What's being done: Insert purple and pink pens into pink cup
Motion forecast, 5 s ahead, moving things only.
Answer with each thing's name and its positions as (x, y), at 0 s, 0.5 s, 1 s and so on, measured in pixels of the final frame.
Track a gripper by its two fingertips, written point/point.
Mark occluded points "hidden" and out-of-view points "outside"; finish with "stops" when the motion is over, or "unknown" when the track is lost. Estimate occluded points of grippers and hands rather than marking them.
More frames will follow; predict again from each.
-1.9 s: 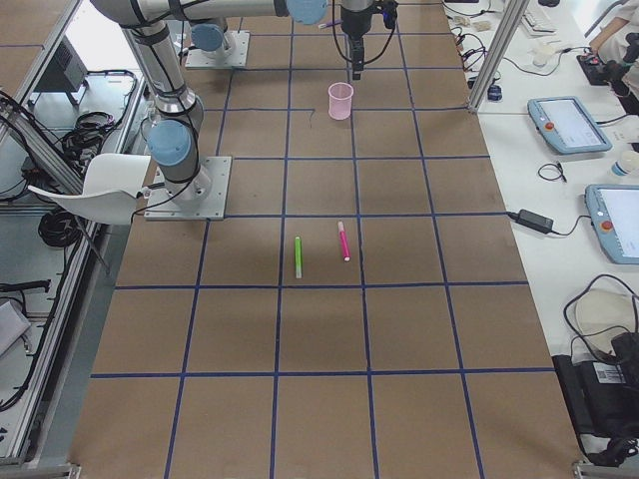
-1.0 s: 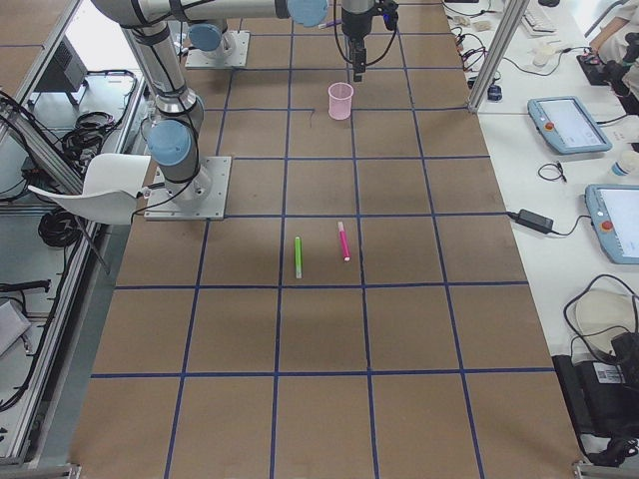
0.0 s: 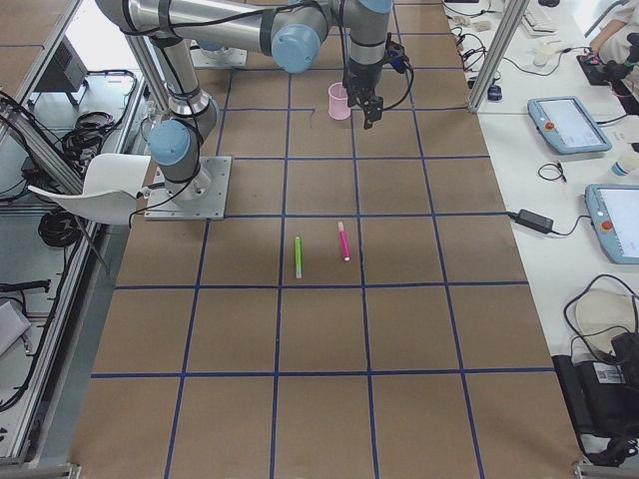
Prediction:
pink pen: (343, 242) (343, 242) (343, 242) hidden hidden hidden hidden hidden (366, 207) (369, 162) (362, 114)
left gripper: (367, 129)/(364, 118) (368, 174)/(359, 164) (369, 220)/(354, 210) (365, 246)/(347, 240) (357, 255)/(341, 253) (352, 252)/(339, 253) (356, 242)/(345, 242) (362, 230)/(354, 230) (368, 218)/(362, 218) (372, 168)/(365, 168) (366, 118)/(358, 117)
right gripper: outside outside outside outside (352, 11)/(348, 4) (347, 20)/(341, 13) (346, 22)/(340, 15) (345, 21)/(341, 16) (344, 21)/(341, 17) (352, 12)/(350, 9) outside

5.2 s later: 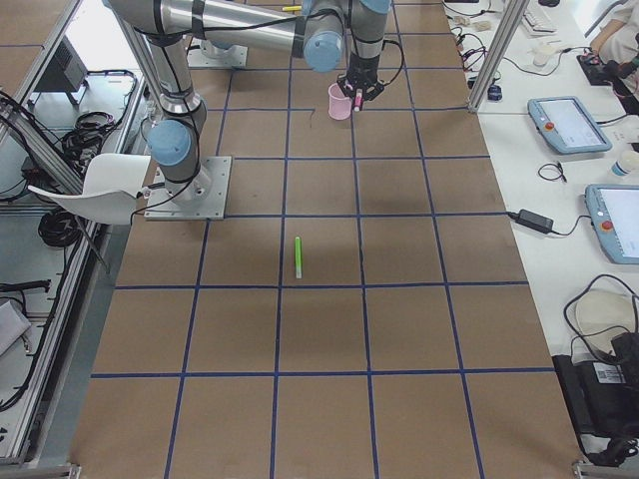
pink pen: (358, 98) (351, 94) (344, 90) (339, 89) (339, 98) stops
purple pen: hidden hidden hidden (357, 6) hidden hidden hidden (364, 52) (354, 68) (351, 75) (349, 80)
left gripper: (362, 102)/(354, 100) (355, 96)/(347, 95) (347, 91)/(340, 90) (345, 85)/(335, 85) (358, 80)/(336, 77) (359, 77)/(339, 73) (353, 76)/(342, 71) (347, 75)/(346, 68) stops
right gripper: outside outside outside (368, 3)/(366, 0) outside outside outside (377, 45)/(374, 42) (368, 59)/(365, 56) (365, 66)/(362, 63) (363, 72)/(360, 69)

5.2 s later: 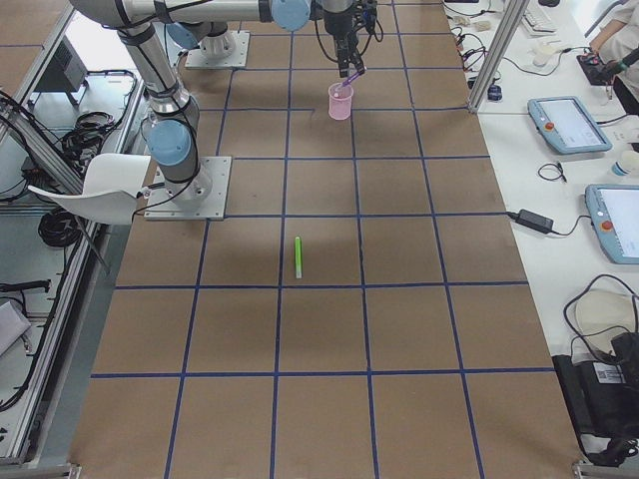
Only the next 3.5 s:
purple pen: (348, 82) (346, 86) (344, 91) stops
right gripper: (362, 74)/(359, 71) (363, 74)/(359, 69) (364, 75)/(359, 68) (364, 69)/(359, 61) (363, 51)/(359, 44) outside outside outside

